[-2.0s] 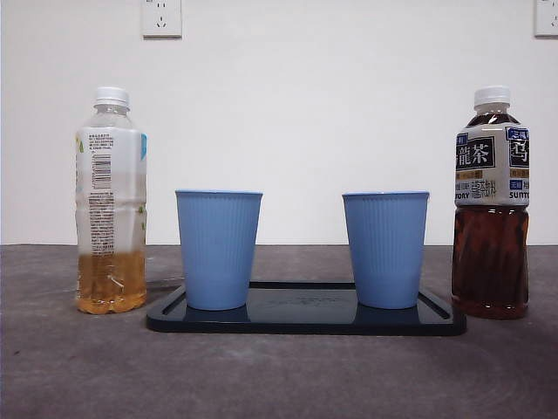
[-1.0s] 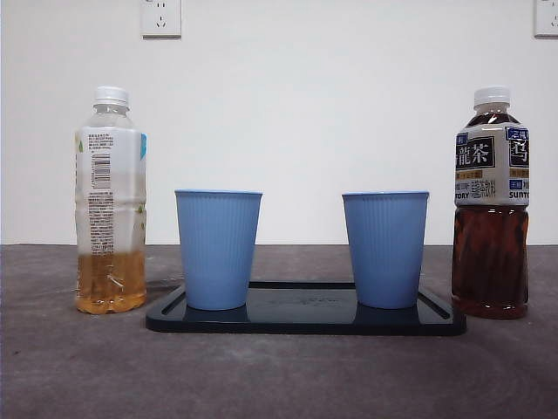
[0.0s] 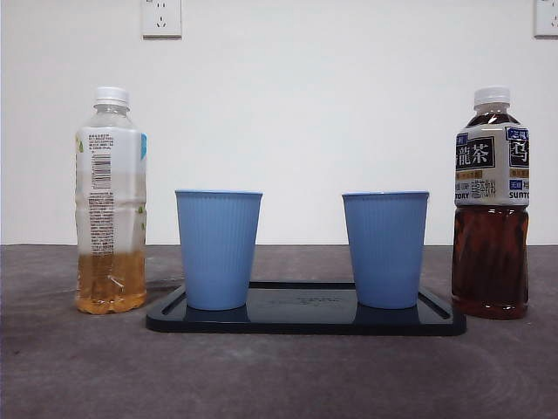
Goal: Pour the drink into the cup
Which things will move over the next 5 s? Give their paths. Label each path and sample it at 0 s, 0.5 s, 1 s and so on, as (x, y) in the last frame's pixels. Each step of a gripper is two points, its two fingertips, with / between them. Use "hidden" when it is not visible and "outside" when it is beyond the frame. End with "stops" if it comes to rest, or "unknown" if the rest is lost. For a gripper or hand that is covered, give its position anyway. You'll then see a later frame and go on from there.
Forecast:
dark oolong tea bottle: (491, 206) (491, 206) (491, 206) (491, 206) (491, 206) (493, 204) (516, 128) (531, 105) (518, 116) (505, 124) (500, 127)
right gripper: outside outside (526, 116)/(555, 152) (469, 183)/(538, 203) (448, 196)/(507, 210) (459, 201)/(489, 209) (485, 135)/(513, 145) (519, 130)/(541, 135) (519, 147)/(542, 146) (515, 151)/(546, 146) (514, 153)/(548, 146)

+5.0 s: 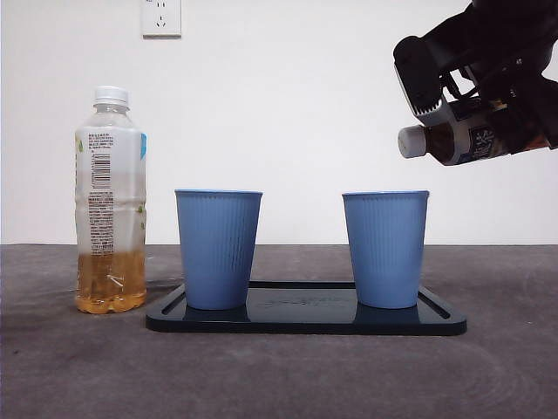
dark oolong tea bottle: (500, 127) (492, 126) (488, 124) (492, 180) (486, 206) (492, 205) stops
clear bottle with amber drink: (111, 204) (111, 204) (111, 204) (111, 204) (111, 204) (111, 204) (111, 204) (111, 204) (111, 204) (100, 202) (71, 151)
left gripper: outside outside outside outside outside (10, 3)/(0, 61) (79, 116)/(17, 163) (128, 186)/(57, 213) (140, 213)/(93, 227) (124, 215)/(94, 223) (80, 169)/(54, 177)
right gripper: (514, 153)/(548, 146) (472, 148)/(499, 152) (455, 131)/(483, 138) (458, 180)/(486, 186) (450, 205)/(485, 210) (448, 214)/(505, 219) (490, 181)/(552, 203) (489, 72)/(556, 121) (493, 35)/(556, 95) (493, 28)/(554, 95) (492, 23)/(551, 92)

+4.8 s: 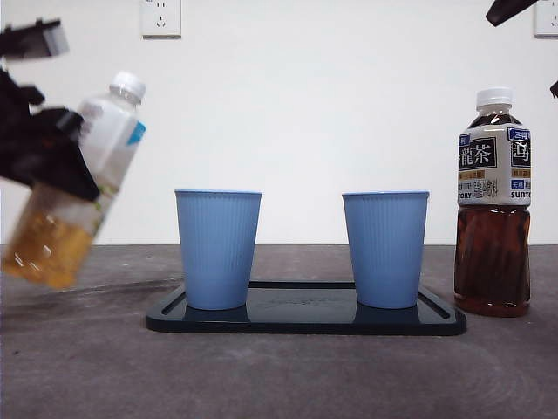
clear bottle with amber drink: (81, 183) (55, 98) (58, 110) (71, 120) (77, 123) (84, 109) (92, 105) (103, 175) (112, 194) (117, 204) (111, 204)
left gripper: (98, 197)/(70, 203) (50, 122)/(28, 133) (42, 132)/(25, 137) (51, 140)/(34, 141) (58, 142)/(40, 142) (77, 133)/(56, 138) (109, 118)/(82, 129) (124, 188)/(96, 197) (138, 208)/(107, 215) (145, 225)/(102, 231) (125, 239)/(45, 246)
right gripper: (491, 23)/(552, 93) (493, 24)/(549, 90) (507, 54)/(555, 116) (509, 64)/(556, 124) (507, 63)/(556, 123) (510, 66)/(556, 125) (514, 70)/(556, 129) (518, 74)/(556, 132) (528, 84)/(556, 140) (537, 93)/(556, 147) (522, 60)/(555, 127)

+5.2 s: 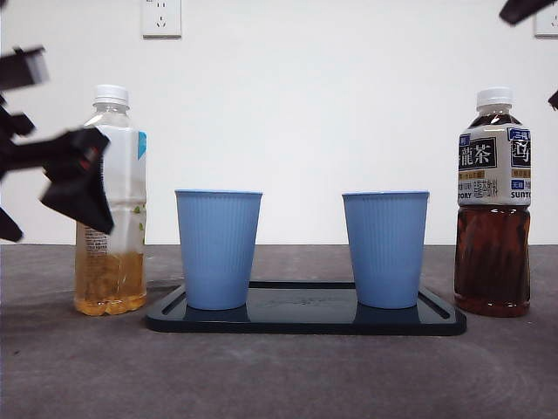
left gripper: (111, 230)/(21, 237) (55, 150)/(0, 179) (17, 140)/(0, 170) outside outside outside outside outside outside outside outside
right gripper: (503, 18)/(550, 103) (484, 77)/(534, 117) (496, 145)/(556, 175) (495, 145)/(556, 175) (495, 145)/(556, 175) (495, 145)/(556, 175) (497, 140)/(556, 171) (535, 26)/(556, 79) outside outside outside

